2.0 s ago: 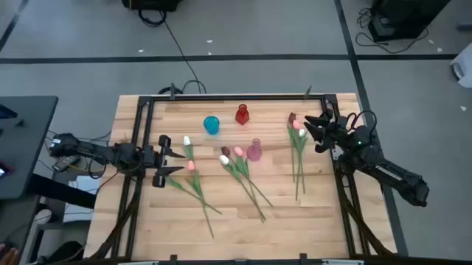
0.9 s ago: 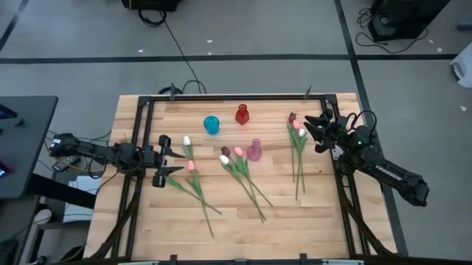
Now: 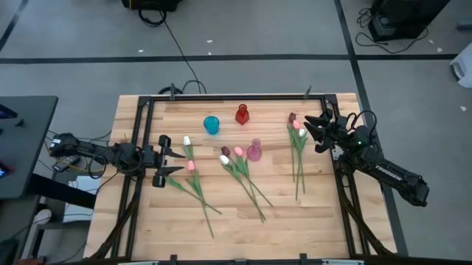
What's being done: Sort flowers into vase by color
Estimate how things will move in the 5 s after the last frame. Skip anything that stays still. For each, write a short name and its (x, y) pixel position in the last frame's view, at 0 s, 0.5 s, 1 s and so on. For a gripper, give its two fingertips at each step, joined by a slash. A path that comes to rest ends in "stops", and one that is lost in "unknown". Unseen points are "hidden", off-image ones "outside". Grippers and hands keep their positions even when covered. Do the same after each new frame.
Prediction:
robot's left gripper: (185, 158)/(184, 168) (185, 158)/(184, 168) (185, 158)/(184, 168) (170, 146)/(168, 156) (170, 146)/(168, 156) (177, 139)/(176, 148) (184, 136)/(186, 145) (185, 140)/(186, 149) stops
robot's right gripper: (304, 122)/(305, 116) (304, 122)/(305, 116) (304, 122)/(305, 116) (305, 120)/(306, 114) (309, 122)/(309, 116) (301, 122)/(302, 117) (287, 130)/(291, 126) (297, 153)/(303, 150) (298, 159)/(304, 155) (299, 154)/(301, 153) (297, 147)/(298, 147)

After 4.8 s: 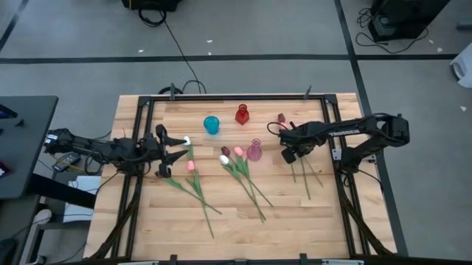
pink tulip: (299, 150) (292, 142) (273, 137) (258, 133) (255, 115) (256, 109) (256, 109) (255, 110) (255, 111) (253, 117) (252, 122)
robot's right gripper: (300, 153)/(301, 152) (291, 142)/(292, 142) (274, 143)/(274, 142) (261, 142)/(261, 142) (253, 122)/(253, 121) (254, 114)/(254, 114) (254, 116)/(254, 115) (253, 118)/(253, 118) (253, 119)/(253, 118) (252, 124)/(252, 123) (260, 139)/(263, 132)

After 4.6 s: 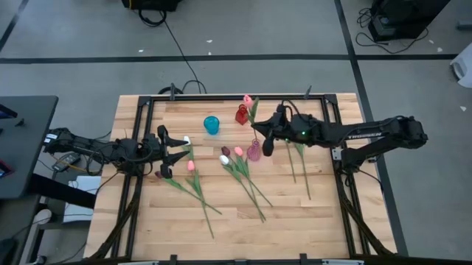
pink tulip: (252, 118) (252, 123) (251, 127) stops
white tulip: (302, 160) (302, 160) (302, 160) (302, 160) (302, 160) (303, 152) (293, 133) (276, 106) (260, 80) (252, 72) (244, 91)
dark red tulip: (288, 144) (288, 144) (288, 144) (288, 144) (288, 144) (282, 143) (279, 143) stops
robot's right gripper: (251, 126)/(252, 124) (267, 143)/(271, 137) (288, 149)/(293, 146) (300, 153)/(305, 151) (301, 160)/(305, 157) (302, 155)/(303, 155) (292, 134)/(293, 134) (254, 92)/(254, 91) (248, 79)/(249, 79) (250, 81)/(250, 81) (242, 97)/(244, 94)

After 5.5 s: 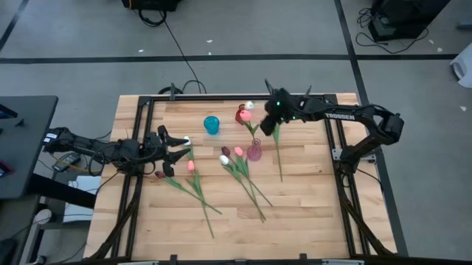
dark red tulip: (277, 141) (277, 141) (277, 141) (276, 143) (277, 131) (272, 127) (270, 129) (264, 134) (252, 145) (236, 154) (223, 159)
robot's left gripper: (188, 141)/(190, 149) (189, 141)/(190, 149) (188, 141)/(190, 149) (189, 141)/(190, 149) (189, 142)/(190, 150) (192, 159)/(191, 168) (198, 162)/(196, 171) (202, 170)/(200, 180) (207, 173)/(204, 183) (213, 165)/(212, 175) (224, 161)/(224, 170)
robot's right gripper: (261, 123)/(266, 119) (276, 143)/(281, 139) (276, 146)/(280, 142) (278, 146)/(278, 145) (279, 135)/(279, 135) (275, 132)/(275, 132) (272, 136)/(272, 135) (268, 141)/(268, 140) (256, 152)/(256, 152) (233, 160)/(233, 159) (220, 164)/(220, 164)

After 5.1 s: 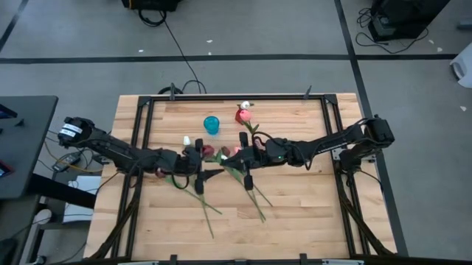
dark red tulip: (221, 160) (218, 160) (218, 159) (216, 157) (212, 153) (207, 136) (203, 120) (205, 112) (202, 110) (194, 107) (194, 109)
robot's left gripper: (224, 160)/(225, 169) (225, 158)/(225, 164) (225, 162)/(225, 162) (220, 158)/(220, 159) (216, 150)/(216, 151) (213, 134)/(213, 135) (209, 115)/(209, 116) (210, 114)/(211, 115) (209, 111)/(209, 111) (199, 105)/(206, 112) (191, 114)/(198, 122)
robot's right gripper: (220, 163)/(220, 163) (219, 163)/(219, 163) (219, 164)/(219, 159) (231, 162)/(232, 152) (236, 158)/(237, 149) (248, 156)/(250, 147) (259, 147)/(261, 138) (259, 146)/(261, 137) stops

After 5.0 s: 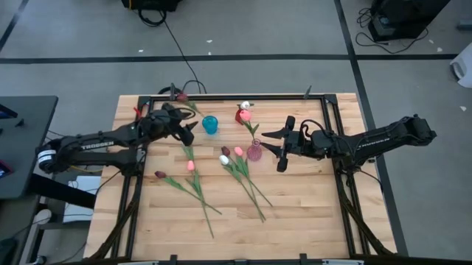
dark red tulip: (184, 190) (184, 190) (184, 190) (187, 190) (189, 189) (192, 188) stops
robot's left gripper: (191, 114)/(198, 122) (192, 139)/(197, 147) (190, 164)/(195, 171) (185, 188)/(191, 192) (192, 190)/(199, 193) (199, 194)/(206, 196) (200, 192)/(205, 193) (202, 196)/(202, 196) (204, 197)/(204, 197) (199, 194)/(203, 198) (200, 195)/(203, 199)
robot's right gripper: (260, 143)/(262, 134) (256, 146)/(258, 138) (253, 149)/(255, 140) stops

